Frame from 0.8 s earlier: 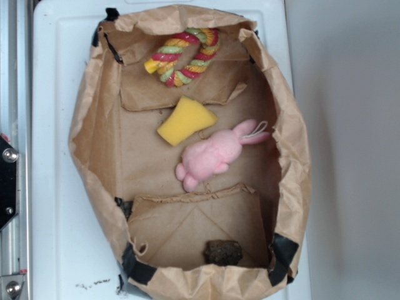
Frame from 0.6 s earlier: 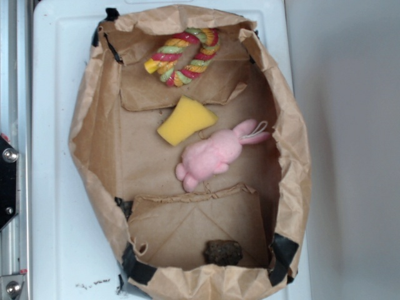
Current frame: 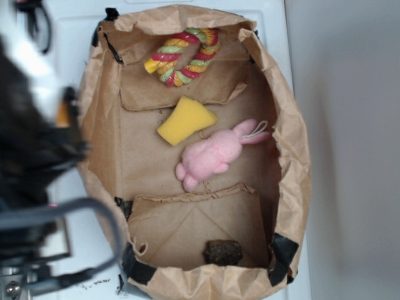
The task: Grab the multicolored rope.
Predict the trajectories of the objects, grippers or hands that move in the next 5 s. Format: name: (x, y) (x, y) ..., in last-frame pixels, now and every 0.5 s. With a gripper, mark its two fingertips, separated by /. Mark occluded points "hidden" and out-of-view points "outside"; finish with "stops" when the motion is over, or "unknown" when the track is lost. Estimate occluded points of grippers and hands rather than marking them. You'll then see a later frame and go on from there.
gripper: (41, 172)/(41, 84) (148, 182)/(143, 83) (175, 168)/(169, 77) (202, 156)/(192, 70) (222, 122)/(194, 44) (207, 116)/(170, 42) (201, 110)/(155, 41) (206, 102)/(155, 39) (216, 86)/(152, 34) (223, 81)/(158, 36) (226, 83)/(164, 39)

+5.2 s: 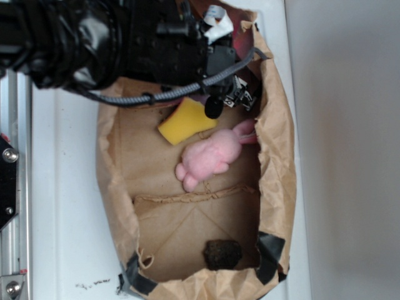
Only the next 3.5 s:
multicolored rope: hidden hidden hidden hidden (177, 69) (164, 70) (153, 91) (165, 130)
gripper: (227, 84)/(166, 41) (218, 79)/(173, 46) (209, 74)/(179, 52) (200, 70)/(184, 57) (195, 71)/(181, 57) (180, 76)/(167, 60) (168, 100)/(158, 82) (177, 139)/(171, 118)

